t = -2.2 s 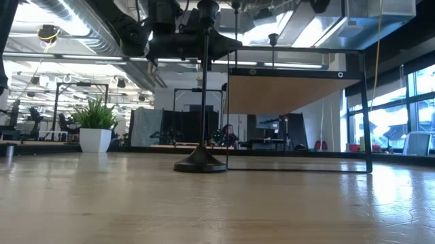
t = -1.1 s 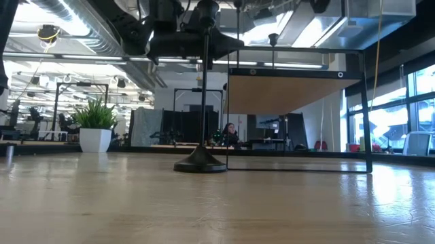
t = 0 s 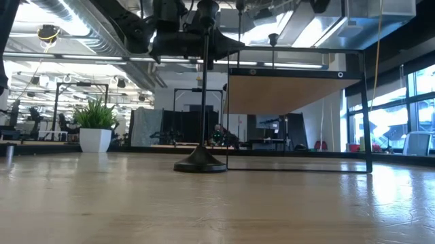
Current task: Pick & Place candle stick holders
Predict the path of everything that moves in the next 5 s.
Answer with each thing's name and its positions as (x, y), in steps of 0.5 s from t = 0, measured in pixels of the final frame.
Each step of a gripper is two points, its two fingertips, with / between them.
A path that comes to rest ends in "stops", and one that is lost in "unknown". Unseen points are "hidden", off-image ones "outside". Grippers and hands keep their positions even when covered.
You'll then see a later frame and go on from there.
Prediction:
black candlestick holder: (239, 40) (238, 37) (233, 26) (236, 31) (242, 35) (244, 37) (245, 39) stops
robot's left gripper: (244, 46)/(244, 45) (243, 37)/(243, 37) (237, 27)/(237, 27) (240, 32)/(240, 32) (247, 39)/(247, 39) (249, 40)/(249, 40) (251, 46)/(251, 45) (249, 51)/(249, 50) (248, 52)/(249, 51) (248, 55)/(250, 52) (243, 61)/(246, 57)

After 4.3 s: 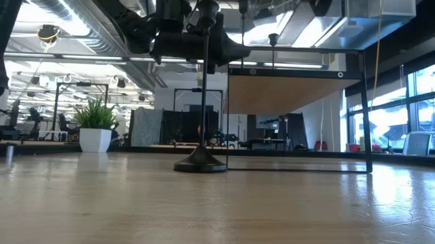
robot's left gripper: (249, 53)/(250, 50) (247, 59)/(249, 55) (237, 54)/(239, 50) (237, 59)/(239, 56) (222, 57)/(223, 53) (195, 60)/(195, 57) outside outside outside outside (96, 13)/(96, 13)

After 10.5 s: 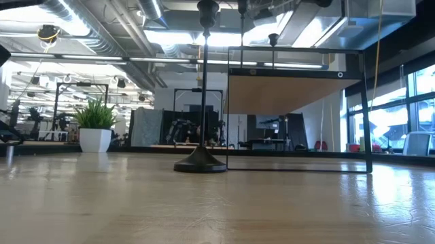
robot's left gripper: outside outside outside outside outside/(4, 61) (120, 14)/outside outside outside outside outside outside

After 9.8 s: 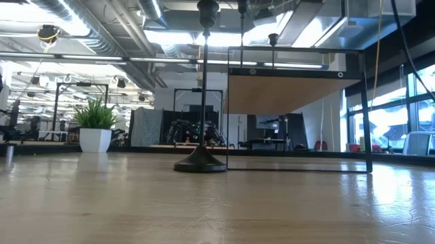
blue and white patterned vase: hidden hidden hidden hidden hidden (250, 2) (256, 22) (265, 36) (265, 44) (263, 52) (264, 57)
robot's right gripper: outside outside outside outside outside outside/(245, 2) (252, 16)/(251, 42) (259, 27)/(263, 49) (254, 43)/(262, 62) (252, 44)/(261, 66) (253, 45)/(262, 67)

